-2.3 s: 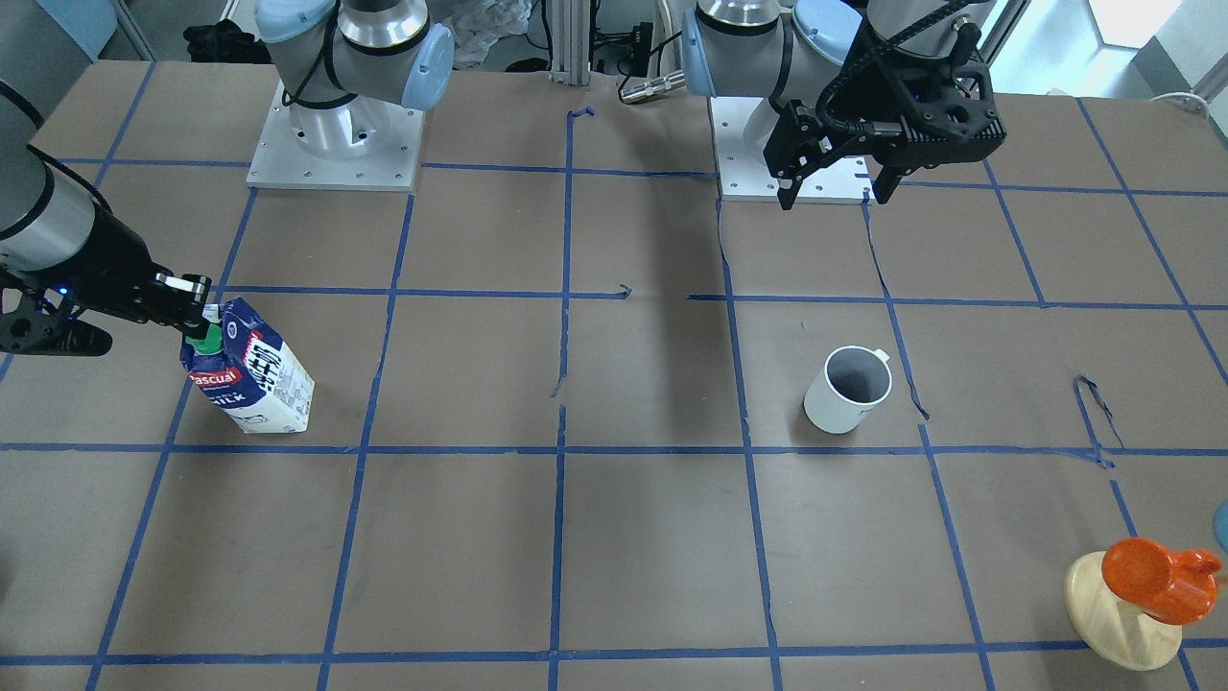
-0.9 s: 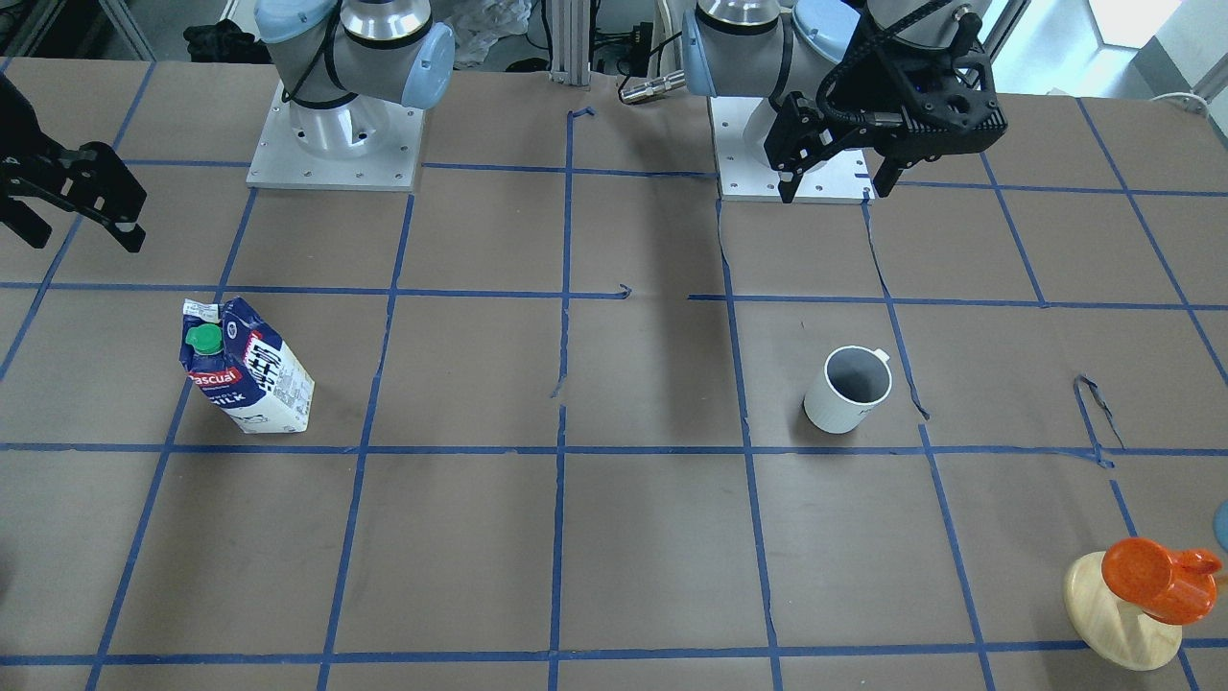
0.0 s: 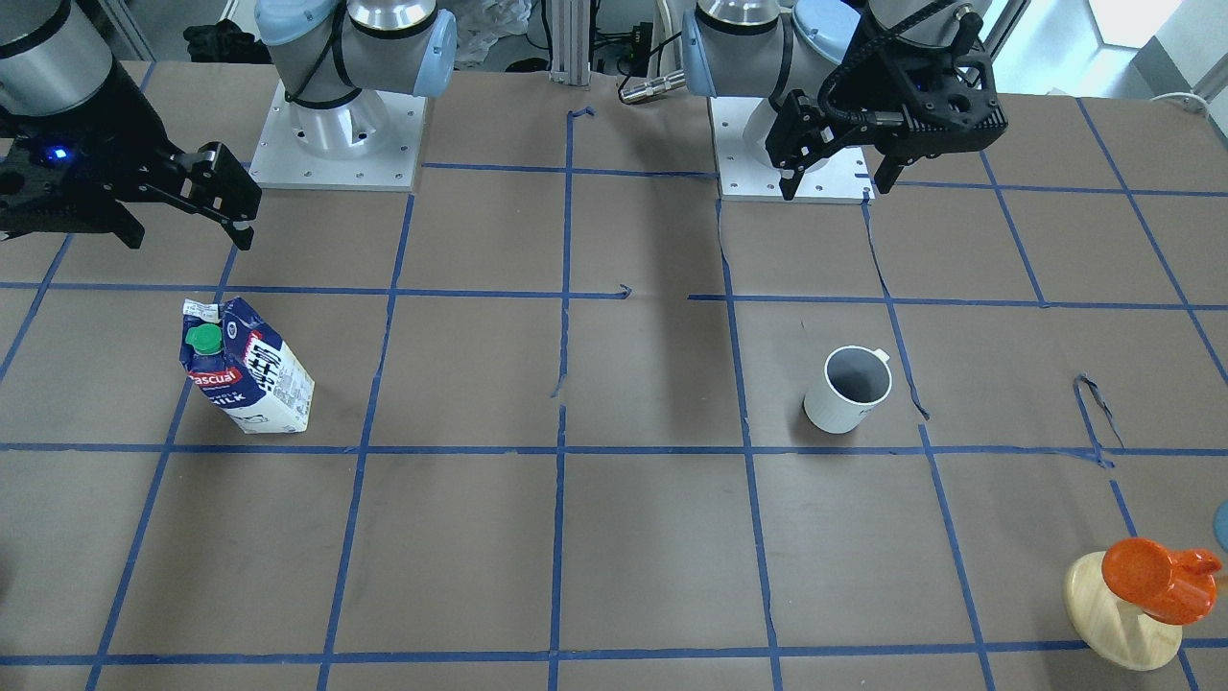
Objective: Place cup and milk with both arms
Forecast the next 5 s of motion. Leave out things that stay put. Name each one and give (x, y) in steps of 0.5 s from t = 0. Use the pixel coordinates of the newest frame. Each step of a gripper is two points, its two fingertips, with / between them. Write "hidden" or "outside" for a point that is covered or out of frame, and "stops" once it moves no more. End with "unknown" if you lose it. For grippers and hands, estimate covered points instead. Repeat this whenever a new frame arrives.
robot's left gripper: (872, 194)/(787, 198) (872, 192)/(787, 197) (871, 190)/(786, 195) (869, 190)/(785, 195) (869, 191)/(785, 197) (871, 200)/(787, 206) (927, 259)/(848, 264) (944, 359)/(868, 349) (933, 401)/(863, 384) (915, 400)/(857, 386) (893, 398)/(870, 392)
robot's right gripper: (244, 243)/(142, 241) (248, 243)/(146, 241) (249, 242)/(147, 240) (249, 243)/(147, 241) (247, 244)/(145, 242) (248, 243)/(146, 241) (257, 239)/(155, 238) (279, 236)/(177, 235) stops

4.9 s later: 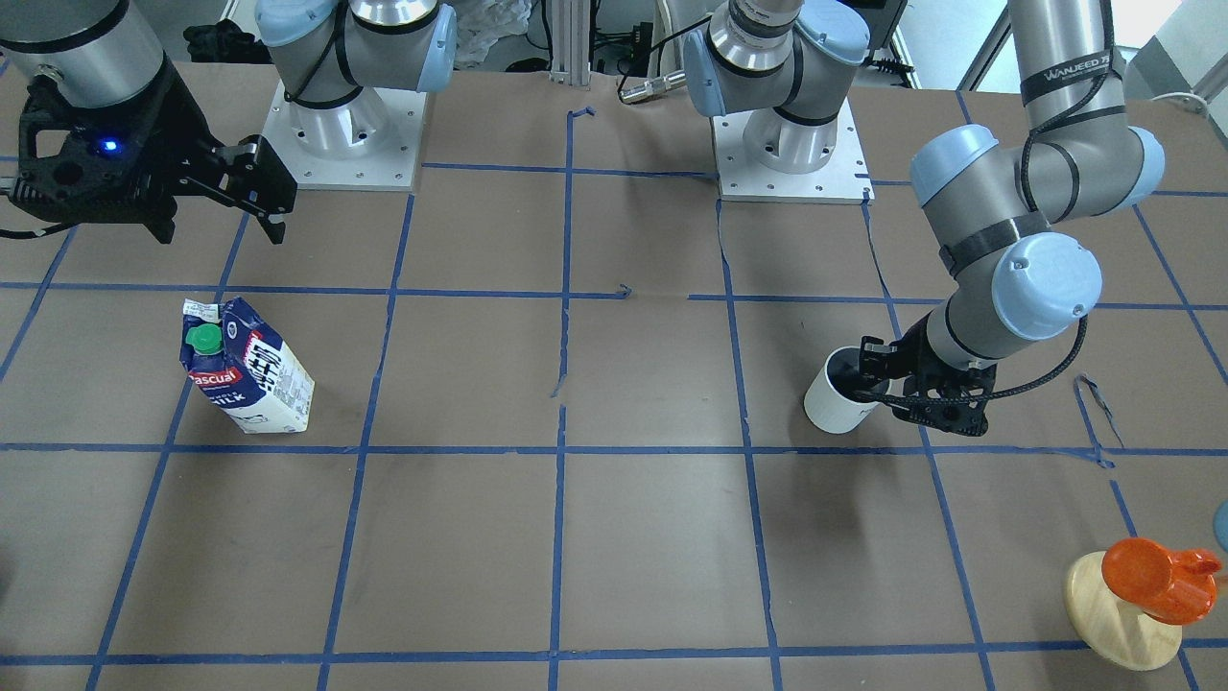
blue and white milk carton: (249, 369) (249, 369) (249, 369) (249, 369) (249, 369) (249, 369) (247, 370) (244, 373) (241, 374) (236, 372) (265, 396)
white mug: (846, 390) (850, 391) (784, 409) (709, 432) (648, 468) (587, 504) (573, 510) stops
robot's left gripper: (899, 399)/(865, 390) (885, 396)/(882, 396) (855, 410)/(852, 409) (739, 422)/(736, 422) (642, 459)/(639, 459) (613, 498)/(610, 499) (594, 494)/(591, 495) (596, 494)/(586, 496) (665, 473)/(595, 484) (781, 363)/(691, 370) (858, 262)/(770, 268)
robot's right gripper: (276, 237)/(174, 236) (275, 237)/(173, 236) (269, 242)/(167, 239) (236, 270)/(135, 265) (227, 336)/(131, 337) (245, 356)/(159, 359) (266, 349)/(186, 353) (264, 348)/(196, 352) (235, 355)/(204, 357) (227, 346)/(198, 348) (251, 352)/(221, 354)

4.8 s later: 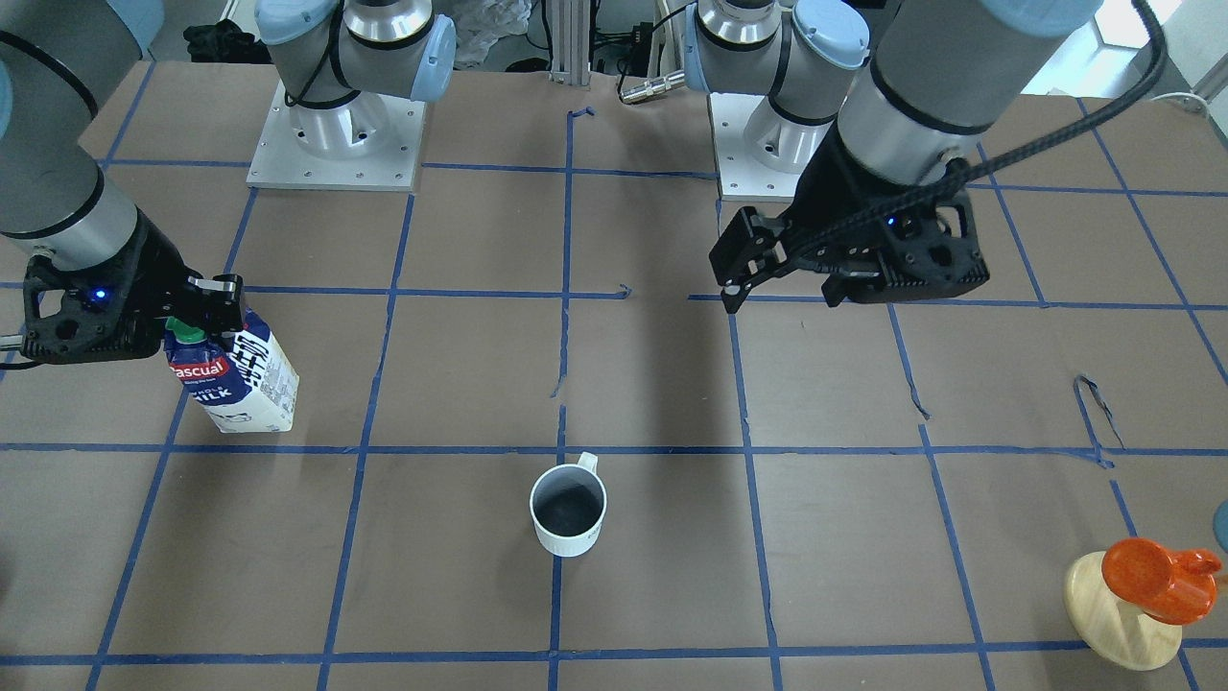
blue and white milk carton: (234, 370) (298, 423) (361, 475) (418, 515) (455, 522) (474, 521) stops
robot's left gripper: (822, 302)/(731, 307) (878, 240)/(792, 248) (885, 255)/(800, 266) stops
robot's right gripper: (232, 344)/(202, 347) (283, 373)/(253, 375) (362, 447)/(332, 447) (426, 501)/(397, 500) (463, 510)/(436, 510) (480, 505)/(453, 506) (488, 504)/(450, 505) (494, 469)/(402, 472) (404, 384)/(305, 387) (336, 299)/(238, 305) (319, 284)/(219, 287)

